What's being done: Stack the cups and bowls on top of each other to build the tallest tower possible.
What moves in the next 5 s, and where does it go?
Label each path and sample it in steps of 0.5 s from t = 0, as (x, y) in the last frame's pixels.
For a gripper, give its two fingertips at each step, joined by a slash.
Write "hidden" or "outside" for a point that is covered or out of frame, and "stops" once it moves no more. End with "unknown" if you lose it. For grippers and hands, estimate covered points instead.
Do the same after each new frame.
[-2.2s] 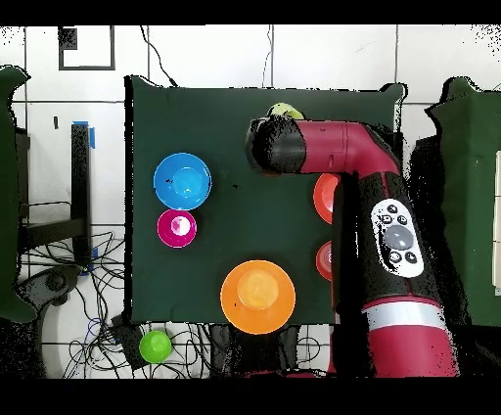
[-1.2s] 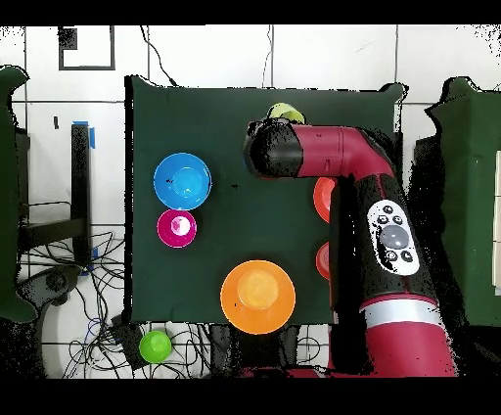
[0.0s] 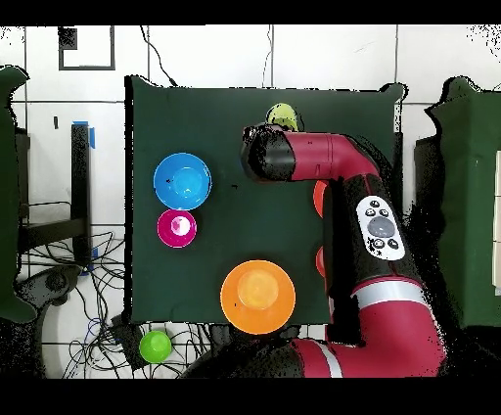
gripper: (261, 130)/(277, 130) (261, 131)/(277, 130) (261, 129)/(277, 129) (264, 122)/(280, 122) (263, 119)/(281, 119) (252, 126)/(269, 127) (232, 137)/(249, 137) (217, 146)/(234, 146) (192, 158)/(209, 158) (176, 169)/(193, 171) (176, 182)/(192, 184)

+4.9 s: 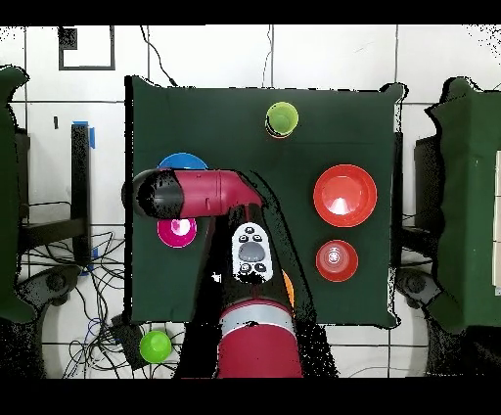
small magenta bowl: (177, 228) (177, 228) hidden hidden hidden (177, 228) (177, 228) (178, 229) (180, 229) (185, 228) (193, 231)
gripper: (175, 178)/(191, 181) (176, 201)/(190, 204) (166, 216)/(180, 220) (156, 226)/(170, 230) (156, 228)/(169, 232) (160, 228)/(173, 232) (154, 225)/(167, 230) (166, 221)/(166, 221) (166, 220)/(166, 220) (172, 218)/(172, 218) (180, 223)/(180, 223)

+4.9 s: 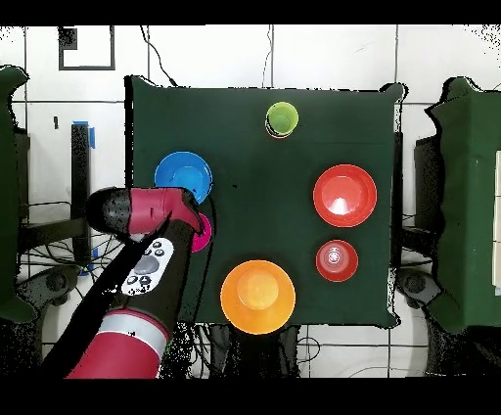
small magenta bowl: (192, 232) (198, 227) (206, 213) (224, 187) (245, 168) (249, 157) (244, 146) (240, 132) (243, 121) hidden hidden
gripper: (179, 222)/(179, 222) (184, 222)/(184, 222) (188, 205)/(188, 205) (214, 173)/(214, 173) (241, 153)/(241, 153) (241, 146)/(241, 146) (234, 138)/(234, 138) (229, 127)/(229, 127) (233, 115)/(233, 115) (230, 103)/(230, 103) (232, 97)/(232, 97)

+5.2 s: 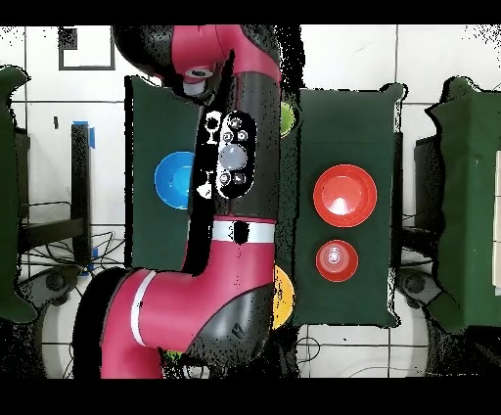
gripper: (239, 96)/(239, 96) (247, 94)/(247, 94) (248, 94)/(248, 94) (251, 91)/(251, 91) (261, 91)/(261, 91) (261, 90)/(261, 90) (262, 84)/(262, 84) (264, 70)/(264, 70) (265, 72)/(265, 72) (274, 86)/(274, 86) (276, 87)/(276, 87)

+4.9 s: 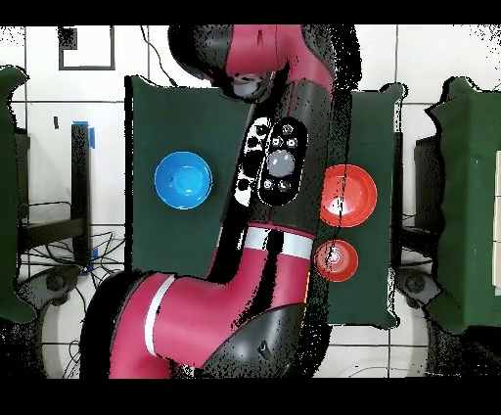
gripper: (276, 88)/(276, 88) (276, 87)/(276, 87) (274, 81)/(274, 81) (273, 84)/(273, 84) (271, 88)/(271, 88) (268, 88)/(268, 88) (264, 90)/(264, 90) (266, 107)/(266, 107) (275, 123)/(275, 123) (279, 125)/(279, 125) (279, 125)/(279, 125)

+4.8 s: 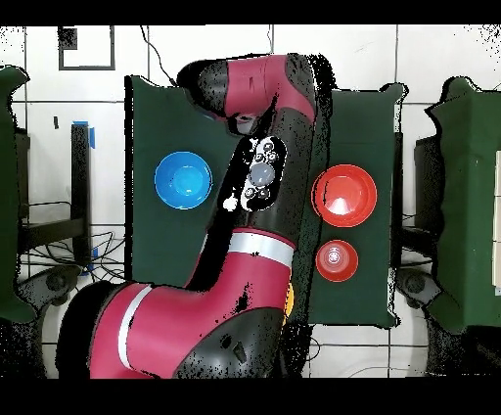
gripper: (279, 125)/(279, 125) (279, 125)/(279, 125) (280, 125)/(280, 125) (280, 123)/(280, 123) (280, 121)/(280, 121) (279, 119)/(279, 119) (278, 120)/(278, 120) (276, 120)/(276, 120) (269, 121)/(269, 121) stops

